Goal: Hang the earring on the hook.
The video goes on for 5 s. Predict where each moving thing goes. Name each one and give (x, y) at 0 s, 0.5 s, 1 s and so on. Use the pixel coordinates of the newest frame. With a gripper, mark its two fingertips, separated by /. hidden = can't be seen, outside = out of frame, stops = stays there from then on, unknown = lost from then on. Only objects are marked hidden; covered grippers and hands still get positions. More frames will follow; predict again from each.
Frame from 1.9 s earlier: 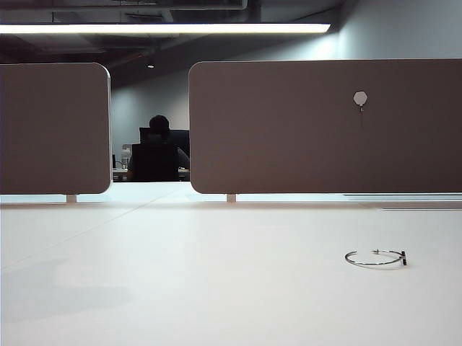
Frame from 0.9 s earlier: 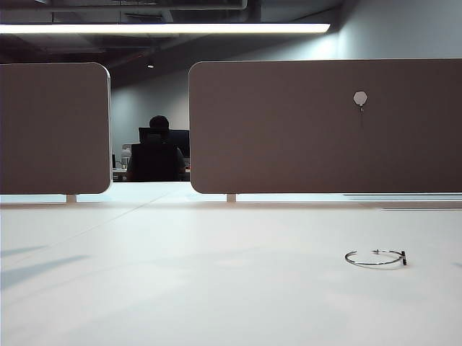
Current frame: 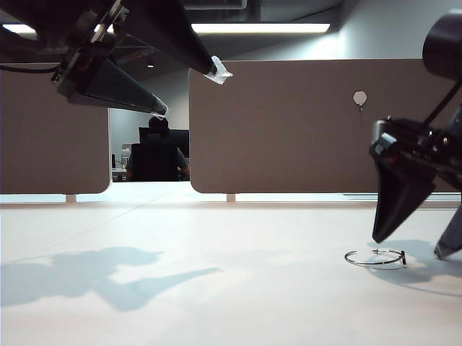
silver hoop earring: (376, 258) (376, 258) (377, 255) (365, 251) (346, 180) (334, 75) (374, 31) (366, 69) (362, 98) (368, 112) (366, 118)
robot's left gripper: (168, 111)/(216, 72) (166, 112)/(215, 76) (163, 118)/(211, 83) (157, 129)/(206, 96) (154, 130)/(204, 98) (165, 104)/(214, 68) outside (194, 32)/(240, 12) (192, 47)/(238, 30) (191, 59)/(237, 44) (189, 64)/(236, 49)
robot's right gripper: (373, 237)/(435, 252) (383, 247)/(431, 256) (381, 259)/(429, 257) (385, 263)/(394, 262) (395, 251)/(397, 251) (347, 78)/(349, 78) (392, 22)/(394, 22) (378, 70)/(380, 70) (374, 97)/(375, 98) (381, 115)/(382, 115) (382, 119)/(383, 119)

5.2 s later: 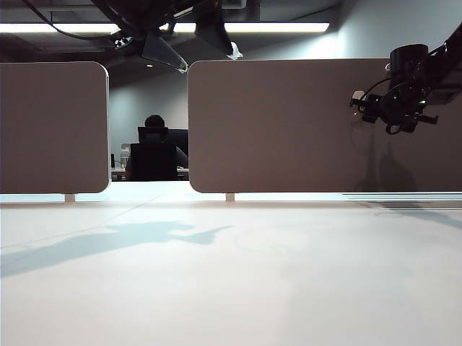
robot's left gripper: (189, 66)/(235, 52) (189, 66)/(235, 52) (200, 38)/(215, 33) outside outside outside outside outside/(2, 151) (2, 155)/(6, 153) outside outside
robot's right gripper: (374, 117)/(391, 121) (376, 115)/(390, 119) (371, 92)/(372, 92) (372, 62)/(373, 62) outside (397, 13)/(399, 14) (406, 103)/(407, 104) (412, 185)/(414, 186) (425, 211)/(428, 212) outside outside

